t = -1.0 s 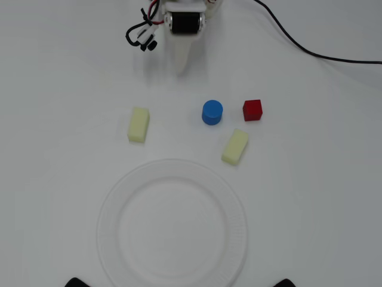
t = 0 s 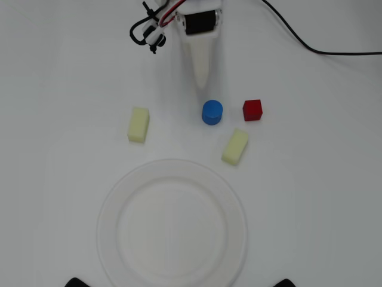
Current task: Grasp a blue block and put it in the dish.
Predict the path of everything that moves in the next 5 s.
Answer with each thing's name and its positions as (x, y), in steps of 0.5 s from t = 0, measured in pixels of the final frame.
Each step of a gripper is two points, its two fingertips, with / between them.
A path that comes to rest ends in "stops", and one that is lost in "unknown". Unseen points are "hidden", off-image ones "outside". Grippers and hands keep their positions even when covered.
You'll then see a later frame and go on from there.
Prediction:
blue cylindrical block: (212, 112) (212, 112) (210, 110) (209, 108) (196, 110) (189, 144) (182, 192) (177, 211) (180, 215) stops
white robot gripper: (202, 88)/(199, 84) (224, 117)/(197, 97) (219, 118)/(197, 103) (215, 119)/(198, 109) (202, 123)/(188, 114) (196, 157)/(180, 146) (189, 207)/(173, 194) (189, 226)/(163, 208) (199, 204)/(163, 183) (199, 145)/(171, 130) (198, 87)/(179, 76)

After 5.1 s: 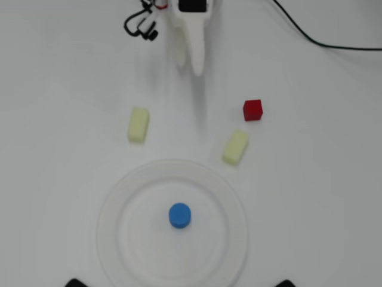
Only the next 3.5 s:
white robot gripper: (198, 75)/(181, 66) (189, 84)/(182, 72) (183, 74)/(181, 71) stops

